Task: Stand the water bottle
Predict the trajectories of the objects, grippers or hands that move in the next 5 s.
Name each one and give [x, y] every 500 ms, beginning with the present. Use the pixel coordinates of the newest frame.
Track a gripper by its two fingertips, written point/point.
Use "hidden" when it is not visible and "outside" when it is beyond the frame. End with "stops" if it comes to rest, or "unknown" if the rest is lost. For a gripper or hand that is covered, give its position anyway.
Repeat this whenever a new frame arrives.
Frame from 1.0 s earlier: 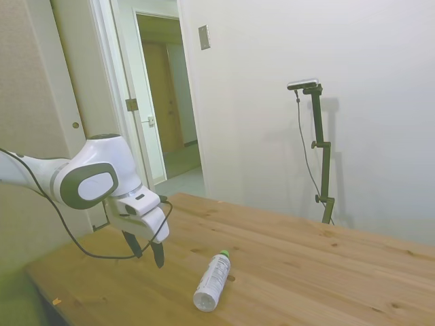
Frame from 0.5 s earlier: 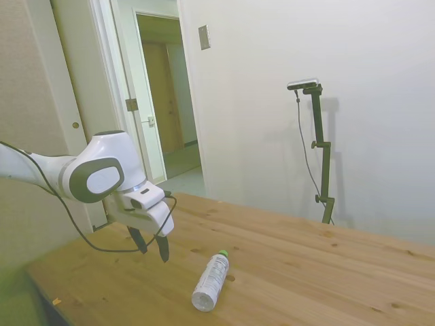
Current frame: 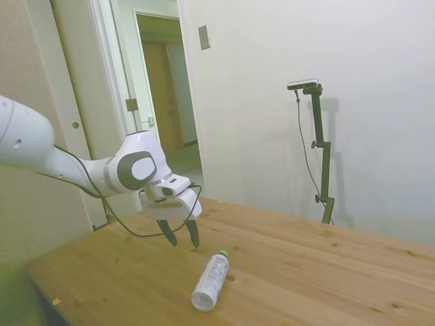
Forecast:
white water bottle with green cap: [211, 283] [211, 283] [211, 283] [211, 283] [214, 283] [207, 283] [201, 266] [213, 230] [220, 221] [229, 208] [238, 204]
gripper: [196, 245]/[177, 244] [219, 248]/[198, 247] [231, 252]/[210, 252] [238, 261]/[217, 259] [239, 264]/[222, 262] [236, 267]/[225, 266] [228, 243]/[222, 241] [232, 200]/[228, 199] [234, 197]/[231, 197] [233, 177]/[230, 177] [244, 176]/[241, 176]

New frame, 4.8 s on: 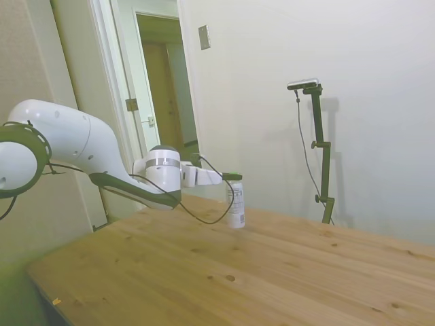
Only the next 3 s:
white water bottle with green cap: [235, 202] [242, 207] [245, 210] [243, 212] stops
gripper: [238, 178]/[236, 177] [248, 183]/[245, 182] [249, 186]/[246, 185] [249, 186]/[243, 185] [248, 195]/[239, 191] [228, 205]/[218, 199] [194, 226]/[182, 219]

